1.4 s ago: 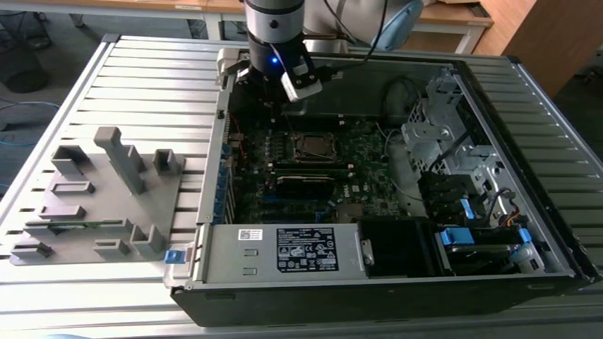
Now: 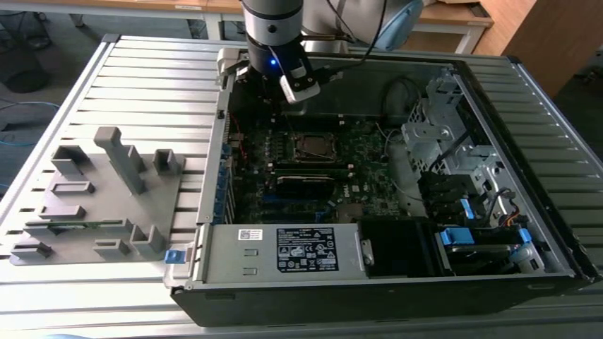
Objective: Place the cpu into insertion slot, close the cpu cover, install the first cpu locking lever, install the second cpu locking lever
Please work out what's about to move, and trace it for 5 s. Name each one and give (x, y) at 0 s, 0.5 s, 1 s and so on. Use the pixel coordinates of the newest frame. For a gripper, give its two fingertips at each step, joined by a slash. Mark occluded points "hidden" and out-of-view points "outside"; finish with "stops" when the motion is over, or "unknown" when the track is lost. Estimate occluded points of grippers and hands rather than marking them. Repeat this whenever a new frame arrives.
metal CPU locking lever: (286, 120) (290, 119) (293, 119) (296, 119) (300, 119) (308, 123) stops
gripper: (281, 113)/(280, 113) (281, 111)/(280, 111) (284, 111)/(284, 111) (291, 111)/(291, 111) (298, 111)/(298, 111) (302, 111)/(301, 111) (302, 111)/(301, 111) (302, 114)/(302, 114) (307, 115)/(306, 115) (311, 117)/(311, 117) (314, 119)/(313, 119)

